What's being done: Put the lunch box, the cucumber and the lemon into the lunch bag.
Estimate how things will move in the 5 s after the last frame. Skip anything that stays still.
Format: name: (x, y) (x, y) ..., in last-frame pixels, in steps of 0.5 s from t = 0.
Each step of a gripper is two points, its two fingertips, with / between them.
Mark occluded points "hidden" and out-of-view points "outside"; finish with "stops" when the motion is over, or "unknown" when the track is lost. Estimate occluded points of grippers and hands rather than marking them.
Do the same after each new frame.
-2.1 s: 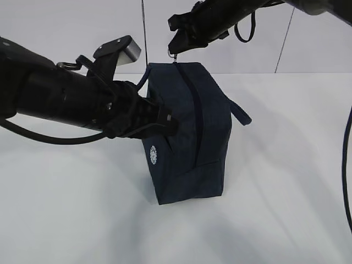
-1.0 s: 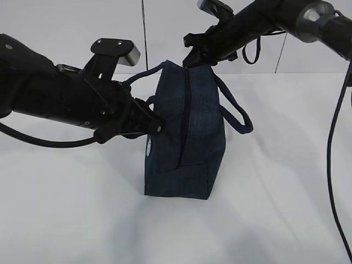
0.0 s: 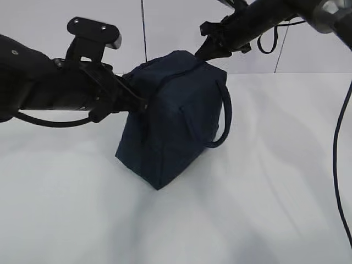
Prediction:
navy lunch bag: (171, 115) (159, 112) (151, 107) stops
robot's left gripper: (135, 93)/(135, 93) (115, 96)/(115, 96) (106, 80)/(106, 80) (105, 79)/(106, 79) (105, 78)/(105, 78) (105, 78)/(105, 78) (105, 78)/(105, 78) (106, 80)/(106, 80) (106, 80)/(107, 80) (106, 80)/(106, 80) (114, 90)/(115, 90)
robot's right gripper: (198, 59)/(198, 59) (197, 56)/(197, 56) (206, 59)/(206, 59) (210, 61)/(210, 61) (199, 65)/(199, 65) (199, 71)/(199, 71) (204, 79)/(204, 79) (202, 93)/(202, 93) (202, 93)/(202, 93) (200, 85)/(209, 95) (208, 64)/(219, 70)

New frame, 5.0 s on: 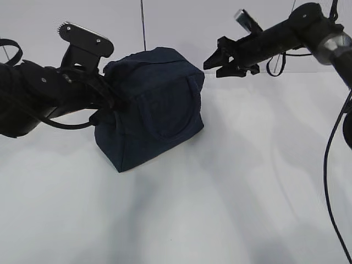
navy lunch bag: (149, 107) (154, 109) (159, 112) (145, 107) stops
robot's left gripper: (113, 89)/(113, 89) (128, 105)/(139, 111) (106, 108)/(124, 120) (12, 39)/(31, 57) outside outside stops
robot's right gripper: (207, 67)/(218, 74) (219, 35)/(234, 37) (220, 13)/(239, 16) outside outside outside outside outside outside outside outside

